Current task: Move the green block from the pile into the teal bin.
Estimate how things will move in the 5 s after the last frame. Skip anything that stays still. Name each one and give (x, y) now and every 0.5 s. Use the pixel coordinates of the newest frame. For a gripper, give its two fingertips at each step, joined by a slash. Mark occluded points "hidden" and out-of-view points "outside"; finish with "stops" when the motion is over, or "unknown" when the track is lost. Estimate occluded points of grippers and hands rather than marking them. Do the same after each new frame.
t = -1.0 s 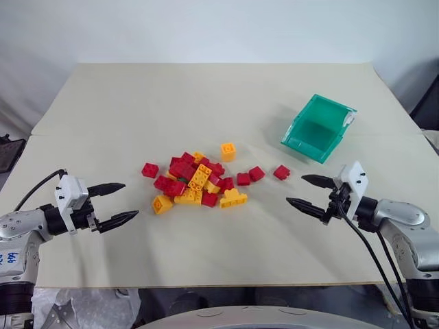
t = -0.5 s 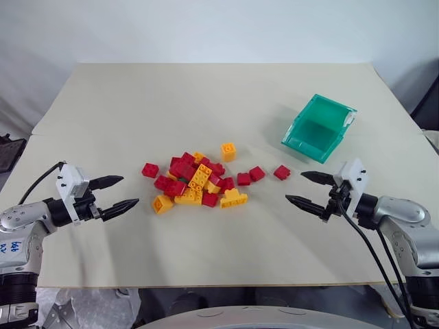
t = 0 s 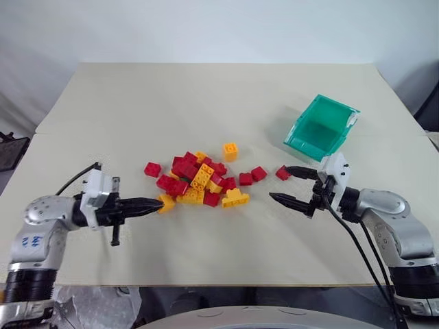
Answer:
green block: (185, 180) hidden (193, 160) (188, 158) (190, 158) (188, 158) (191, 143) (272, 164) (282, 185) (292, 190) (291, 189)
small yellow block: (165, 204) (168, 199) (174, 184) (171, 185) (174, 184) (169, 182) (177, 194) (178, 195) hidden (177, 193) (174, 195)
long yellow block: (202, 177) (203, 177) (209, 169) (207, 169) (209, 169) (206, 169) (209, 168) (209, 169) hidden (209, 167) (206, 167)
small yellow block: (200, 158) (201, 158) (220, 147) (217, 146) (219, 146) (217, 146) (219, 145) (219, 145) (218, 145) (219, 145) (216, 145)
small yellow block: (174, 175) (173, 175) hidden (167, 156) (169, 156) (175, 158) (172, 149) (171, 151) (172, 153) (174, 152) (170, 153)
small red block: (165, 182) (167, 181) (163, 179) (159, 180) (161, 178) (158, 179) (160, 178) hidden (160, 177) stops
small red block: (179, 162) (179, 162) (178, 143) (175, 143) (178, 142) hidden hidden hidden (176, 141) (177, 141) (174, 141)
small red block: (190, 158) (190, 157) (192, 142) (189, 141) (191, 141) (188, 141) (191, 138) hidden (190, 139) (191, 139) (187, 139)
left gripper: (162, 202)/(165, 205) (194, 188)/(197, 191) (187, 158)/(189, 160) (147, 167)/(154, 179) (160, 153)/(174, 177) (188, 147)/(194, 165) (188, 138)/(197, 153) (272, 156)/(276, 175) (238, 164)/(242, 187) (188, 157)/(195, 181) (178, 158)/(184, 185)
right gripper: (285, 169)/(269, 193) (274, 169)/(260, 193) (274, 167)/(259, 191) (273, 160)/(258, 183) (272, 160)/(258, 182) (279, 164)/(263, 187) (284, 162)/(265, 184) (325, 162)/(303, 182) (346, 171)/(325, 193) (362, 180)/(342, 205) (310, 177)/(294, 197)

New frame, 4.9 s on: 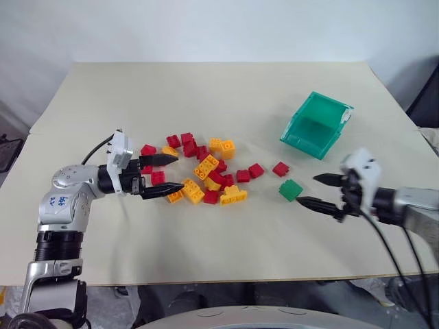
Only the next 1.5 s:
green block: (290, 190) (292, 184) (298, 140) (303, 132)
small yellow block: (170, 153) (171, 152) (168, 153) (160, 156)
small red block: (158, 178) (159, 178) (156, 178) (150, 182)
left gripper: (178, 158)/(185, 185) (175, 159)/(184, 187) (170, 141)/(183, 169) (175, 134)/(189, 160)
right gripper: (313, 178)/(296, 199) (300, 175)/(286, 189) (299, 133)/(288, 142) (305, 117)/(298, 121)

